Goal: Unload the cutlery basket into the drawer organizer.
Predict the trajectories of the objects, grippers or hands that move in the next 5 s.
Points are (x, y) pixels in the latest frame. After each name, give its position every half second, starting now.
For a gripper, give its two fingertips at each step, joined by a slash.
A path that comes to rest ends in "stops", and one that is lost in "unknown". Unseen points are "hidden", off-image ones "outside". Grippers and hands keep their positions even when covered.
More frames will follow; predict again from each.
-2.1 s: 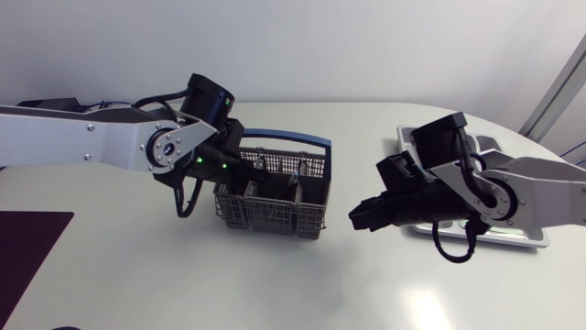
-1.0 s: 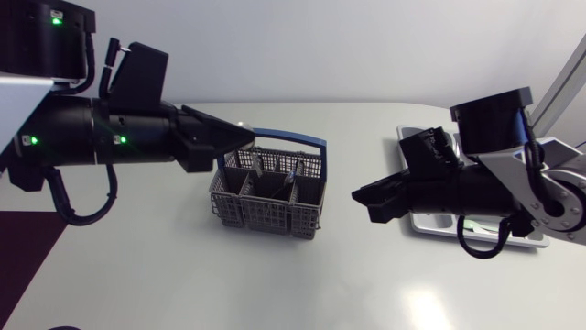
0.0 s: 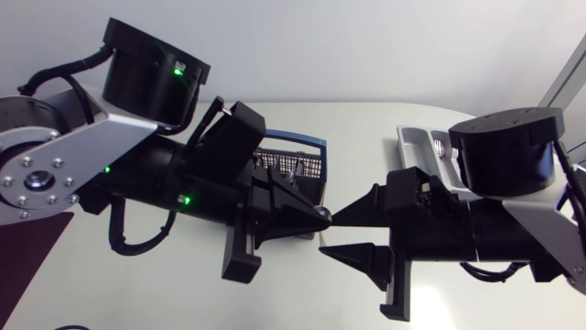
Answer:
small metal spoon: (322, 225) (325, 234) (337, 234) (389, 223) (474, 200) (501, 213) (499, 220) (493, 230) stops
robot's left gripper: (330, 226)/(331, 228) (333, 234)/(334, 236) (327, 183)/(339, 208) (279, 143)/(301, 165) (275, 168)/(296, 190) (271, 170)/(291, 192) (270, 173)/(290, 194) (272, 177)/(290, 196) (277, 164)/(291, 176) (281, 173)/(294, 184) (287, 172)/(298, 181)
robot's right gripper: (318, 253)/(325, 225) (314, 244)/(315, 239) (318, 255)/(318, 255) (391, 218)/(391, 218) (470, 208)/(470, 208) (501, 224)/(501, 224) (498, 233)/(507, 226) (494, 230)/(520, 213) (474, 212)/(507, 195) (464, 211)/(496, 193) (461, 212)/(493, 194)

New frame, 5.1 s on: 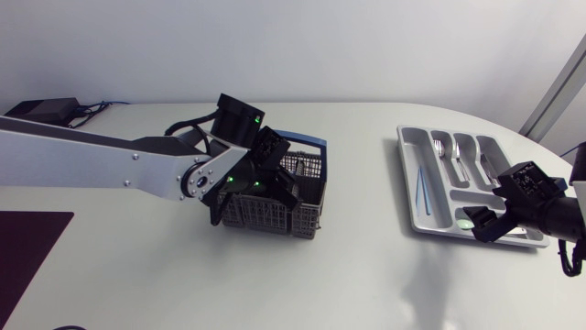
small metal spoon: hidden hidden (277, 149) (287, 154) (304, 162) (313, 185) (317, 192) (334, 189) (391, 182) (487, 178) (502, 205)
robot's left gripper: (290, 172)/(299, 181) (297, 179)/(300, 181) (294, 160)/(295, 161) (276, 116)/(277, 117) (313, 137)/(315, 140) (335, 171)/(337, 174) (340, 178)/(342, 181) (319, 154)/(323, 161) (255, 118)/(265, 122) (221, 122)/(234, 129) (208, 124)/(223, 132)
robot's right gripper: (460, 212)/(492, 194) (458, 215)/(489, 197) (454, 218)/(484, 200) (446, 212)/(477, 192) (386, 218)/(408, 189) (319, 232)/(332, 195) (296, 214)/(302, 195) (301, 209)/(301, 208) (379, 189)/(379, 189) (481, 191)/(481, 191) (504, 213)/(504, 213)

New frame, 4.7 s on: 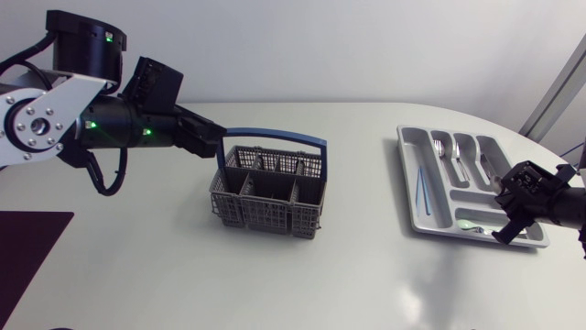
small metal spoon: (500, 192) (503, 213) (494, 230) stops
robot's left gripper: (214, 124)/(228, 131) (200, 124)/(214, 132) (179, 143)/(193, 150) (185, 177)/(197, 184) (202, 182)/(213, 190) (217, 185)/(227, 194) (216, 189)/(227, 198) (212, 188)/(223, 197) (211, 188)/(222, 197) (161, 152)/(191, 169) (124, 140)/(164, 157)
robot's right gripper: (495, 202)/(495, 202) (500, 223)/(502, 221) (496, 231)/(521, 208) (384, 206)/(410, 182) (324, 199)/(348, 178) (334, 185)/(359, 166) (335, 192)/(360, 171) (332, 195)/(358, 173) (337, 198)/(363, 176) (377, 179)/(412, 157) (425, 163)/(472, 146)

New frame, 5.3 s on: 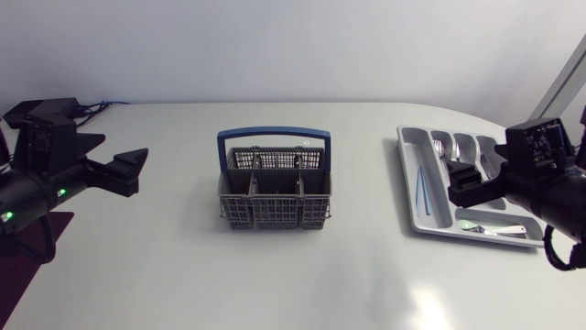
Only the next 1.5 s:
robot's left gripper: (105, 135)/(152, 150) (77, 149)/(130, 159) (71, 175)/(125, 181) (77, 202)/(127, 206)
robot's right gripper: (443, 166)/(494, 150) (465, 175)/(523, 164) (467, 190)/(525, 184) (460, 205)/(512, 204)

